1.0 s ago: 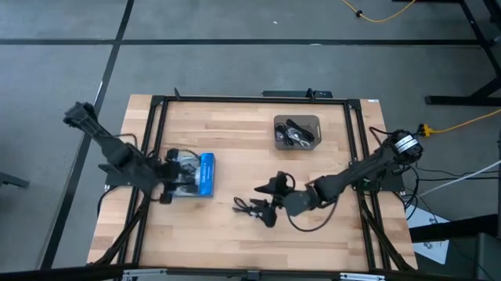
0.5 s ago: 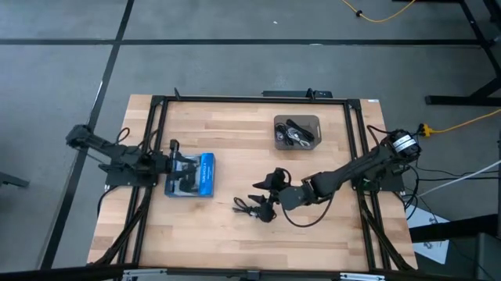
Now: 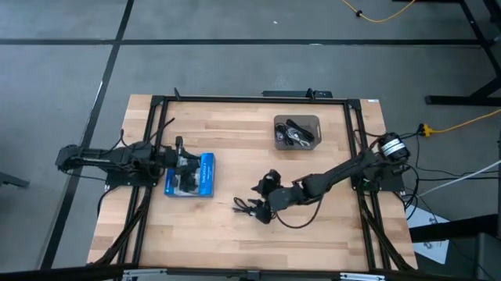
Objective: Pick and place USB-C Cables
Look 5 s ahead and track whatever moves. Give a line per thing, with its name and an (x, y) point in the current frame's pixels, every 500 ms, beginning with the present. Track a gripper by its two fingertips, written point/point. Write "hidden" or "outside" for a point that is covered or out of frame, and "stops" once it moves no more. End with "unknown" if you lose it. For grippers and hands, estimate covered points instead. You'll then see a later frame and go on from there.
bundled black USB-C cable: (250, 209) (251, 212) (253, 190) (256, 161) (266, 135) (286, 113) (306, 91) (300, 113) (295, 131) stops
robot's right gripper: (248, 199)/(251, 189) (257, 220)/(259, 210) (259, 218)/(263, 210) (258, 183)/(259, 181) (280, 126)/(282, 124) (320, 86)/(322, 85) (316, 99)/(318, 98) (306, 120)/(307, 118) (303, 132)/(306, 127) (295, 128)/(301, 121) (287, 125)/(292, 122)

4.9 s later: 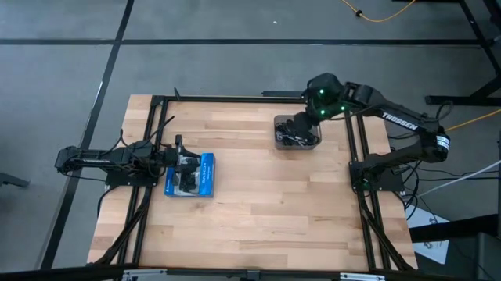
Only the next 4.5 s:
robot's right gripper: (288, 128)/(293, 125) (287, 123)/(291, 118) (289, 134)/(291, 127) (308, 148)/(311, 142) (311, 157)/(310, 150) (313, 160)/(312, 153) (316, 165)/(314, 156) (319, 174)/(315, 166) stops

